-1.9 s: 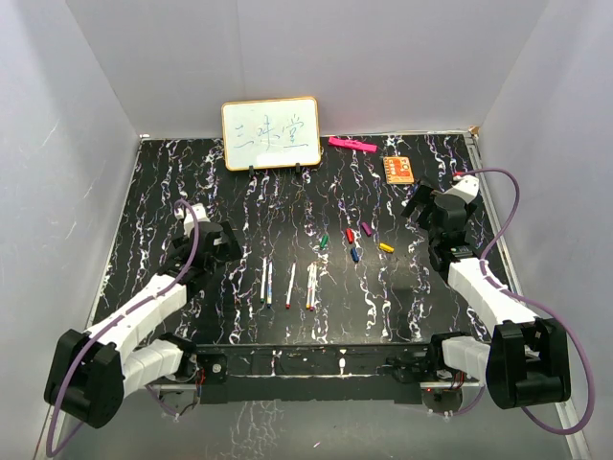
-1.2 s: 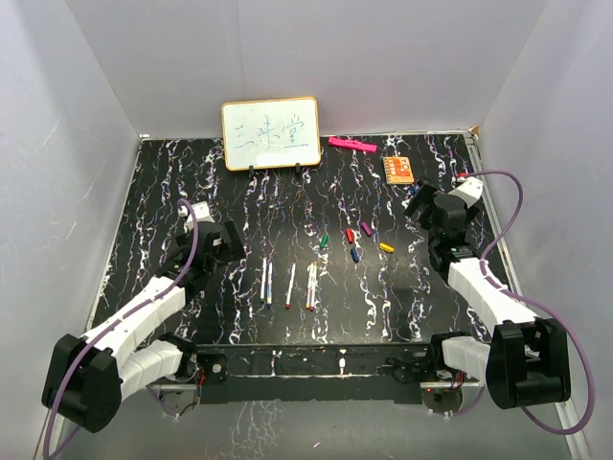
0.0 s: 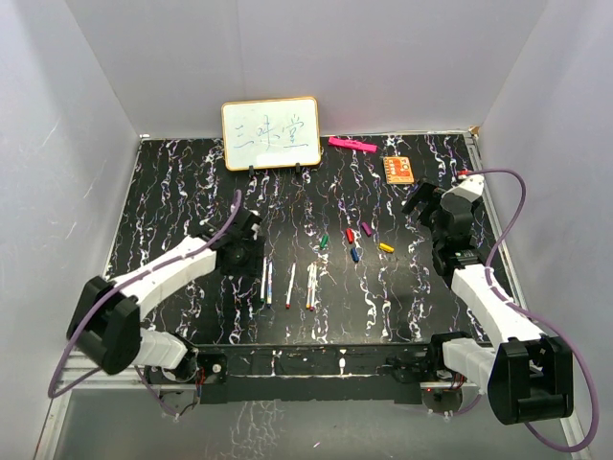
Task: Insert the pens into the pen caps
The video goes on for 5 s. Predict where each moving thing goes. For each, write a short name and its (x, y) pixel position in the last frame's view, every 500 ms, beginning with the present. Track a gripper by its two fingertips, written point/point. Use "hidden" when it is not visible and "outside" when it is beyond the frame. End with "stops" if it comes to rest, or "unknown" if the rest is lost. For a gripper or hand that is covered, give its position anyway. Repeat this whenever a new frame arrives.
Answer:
white pen with green tip: (263, 280) (263, 280) (263, 280) (261, 280) (257, 280) (255, 279) (255, 279) (254, 278) (250, 273) stops
robot's left gripper: (242, 275)/(258, 275) (244, 282)/(262, 284) (248, 279)/(266, 280) (249, 281)/(264, 282) (250, 283)/(260, 284) (251, 283)/(259, 284) (256, 284)/(256, 284) (255, 283)/(255, 283) (252, 274)/(252, 274) stops
robot's right gripper: (412, 193)/(442, 205) (411, 193)/(441, 205) (411, 193)/(441, 205) (411, 193)/(441, 205) (411, 193)/(441, 205) (412, 192)/(442, 204) (411, 193)/(442, 205) (393, 199)/(423, 208) (353, 212)/(374, 213) (327, 229)/(341, 229) (318, 232)/(327, 232)

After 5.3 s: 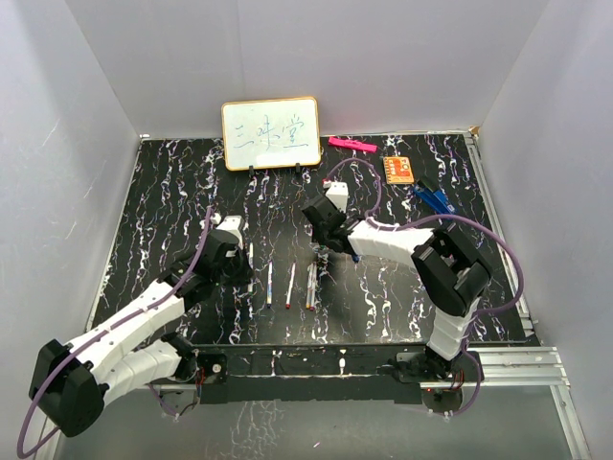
white pen with green tip: (251, 268) (251, 269) (251, 269) (251, 269) (260, 263) (283, 254) (308, 247) (313, 244) stops
green pen cap: hidden hidden hidden hidden hidden hidden (316, 201) (314, 201) (314, 202) (313, 207) (309, 212)
robot's left gripper: (252, 272)/(252, 272) (252, 274)/(252, 274) (252, 274)/(252, 275) (252, 275)/(252, 275) (257, 272)/(258, 272) (287, 260)/(287, 260) (311, 252)/(311, 252) (315, 248)/(315, 248) (315, 247)/(315, 247) (314, 245)/(315, 245) (310, 246)/(310, 246)
robot's right gripper: (320, 233)/(328, 233) (321, 237)/(328, 237) (320, 238)/(327, 239) (323, 238)/(323, 238) (323, 233)/(323, 233) (325, 200)/(326, 200) (316, 196)/(317, 196) (315, 200)/(316, 200) (315, 202)/(315, 202) (314, 205)/(314, 205) (310, 214)/(310, 214)

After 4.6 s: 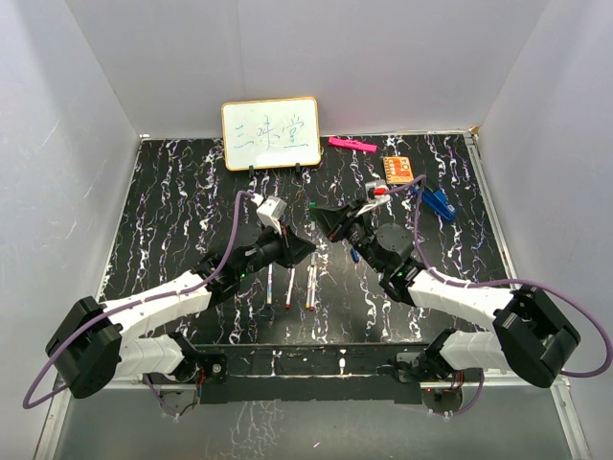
white pen with green tip: (313, 241) (309, 242) (305, 242) (300, 239) (290, 231) (269, 229) (255, 218) (250, 212) (250, 212) hidden hidden
green pen cap: (312, 209) (308, 213) (303, 217) (299, 217) (289, 208) (268, 206) hidden hidden hidden hidden hidden
robot's left gripper: (315, 245)/(315, 245) (307, 246)/(307, 246) (304, 243)/(304, 243) (301, 242)/(301, 242) (291, 234)/(291, 234) (268, 235)/(269, 235) (251, 216)/(251, 216) (253, 217)/(253, 217) (246, 218)/(257, 216) (241, 218)/(254, 216) (255, 275)/(269, 276)
robot's right gripper: (314, 207)/(314, 207) (308, 215)/(308, 215) (302, 216)/(302, 216) (300, 219)/(300, 218) (291, 226)/(295, 224) (302, 199)/(332, 191) (338, 187)/(370, 189) (346, 193)/(379, 196) (346, 196)/(379, 199) (349, 196)/(382, 200) (355, 196)/(387, 202)

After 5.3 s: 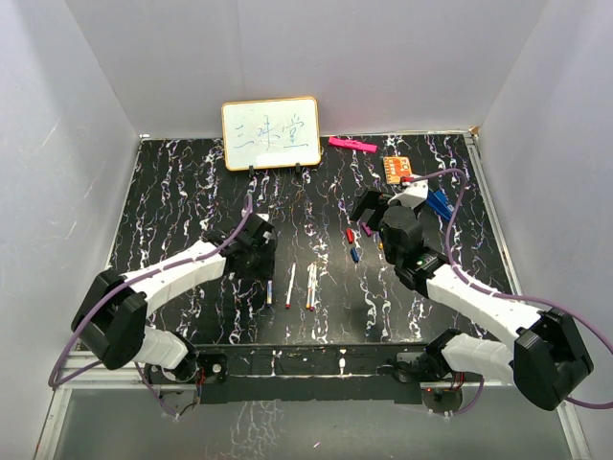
white pen with blue tip: (269, 284) (269, 284) (269, 284) (269, 284) (269, 284) (268, 284) (265, 285) (270, 282) (272, 280) (275, 275) (281, 264)
robot's left gripper: (257, 277)/(271, 278) (262, 286)/(275, 287) (259, 291)/(271, 292) (263, 288)/(271, 289) (268, 290)/(269, 290) (269, 287)/(270, 287) (266, 287)/(267, 287) (270, 284)/(271, 284) (273, 282)/(274, 282) (274, 280)/(275, 280) (279, 272)/(279, 272)
robot's right gripper: (358, 196)/(389, 203) (361, 198)/(390, 205) (362, 202)/(389, 209) (362, 202)/(389, 209) (363, 202)/(388, 208) (369, 224)/(386, 227) (358, 237)/(368, 237) (351, 249)/(360, 248) (350, 252)/(357, 251) (353, 250)/(353, 250) (349, 235)/(349, 235)

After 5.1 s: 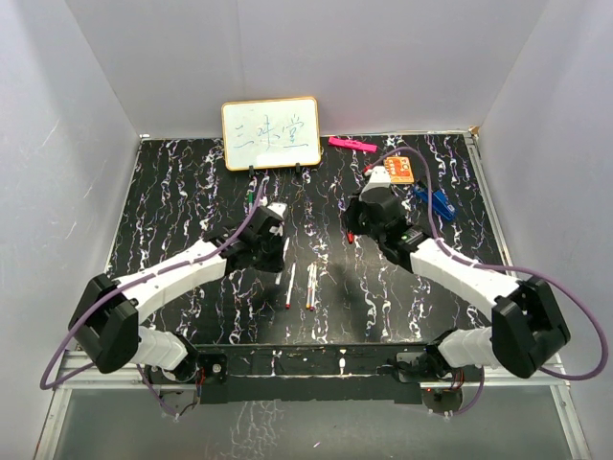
white pen with blue tip: (283, 262) (306, 247) (315, 240) stops
blue pen cap: hidden (331, 199) (327, 199) (324, 198) (324, 197) (323, 199) (323, 201) (322, 203) (321, 205) (319, 210) (316, 215)
robot's left gripper: (282, 267)/(283, 267) (306, 248)/(307, 248) (317, 246)/(317, 246) (321, 241)/(321, 242) (321, 241)/(322, 242) (321, 242)/(321, 242) (321, 244)/(321, 244) (321, 244)/(321, 244) (320, 244)/(321, 244) (320, 243)/(320, 243) (317, 240)/(318, 240)
robot's right gripper: (344, 215)/(345, 215) (335, 191)/(335, 191) (326, 186)/(327, 186) (326, 192)/(326, 192) (326, 189)/(326, 189) (325, 193)/(325, 193) (325, 194)/(325, 193) (324, 194)/(325, 194) (324, 199)/(324, 199) (319, 209)/(319, 209) (317, 211)/(317, 211)

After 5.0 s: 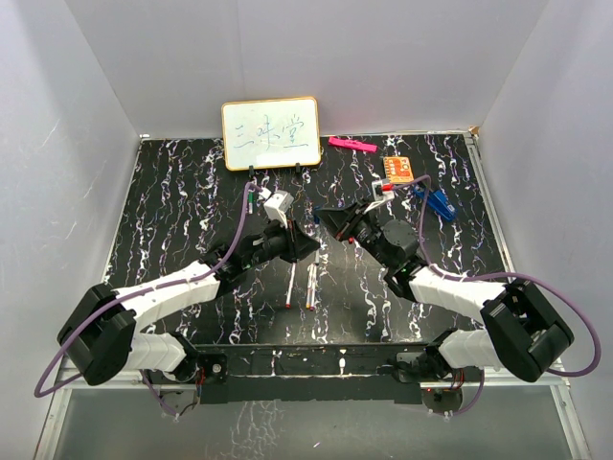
white pen with blue tip: (317, 239) (312, 241) (305, 238) (294, 217) (281, 212) (268, 210) (261, 209) stops
blue pen cap: (316, 216) (311, 218) (307, 216) (294, 195) hidden hidden hidden hidden hidden (257, 195) (257, 195)
robot's left gripper: (318, 240)/(318, 241) (313, 240)/(314, 240) (304, 237)/(305, 238) (294, 217)/(295, 217) (274, 210)/(275, 210) (266, 214)/(266, 214) (256, 215)/(262, 215) (259, 209)/(267, 209) (262, 220)/(279, 219) (268, 269)/(286, 271) (278, 279)/(295, 283)
robot's right gripper: (317, 211)/(317, 211) (312, 215)/(312, 215) (308, 213)/(308, 213) (303, 198)/(322, 195) (327, 181)/(362, 181) (331, 187)/(366, 187) (331, 191)/(366, 191) (336, 190)/(371, 193) (343, 190)/(378, 193) stops

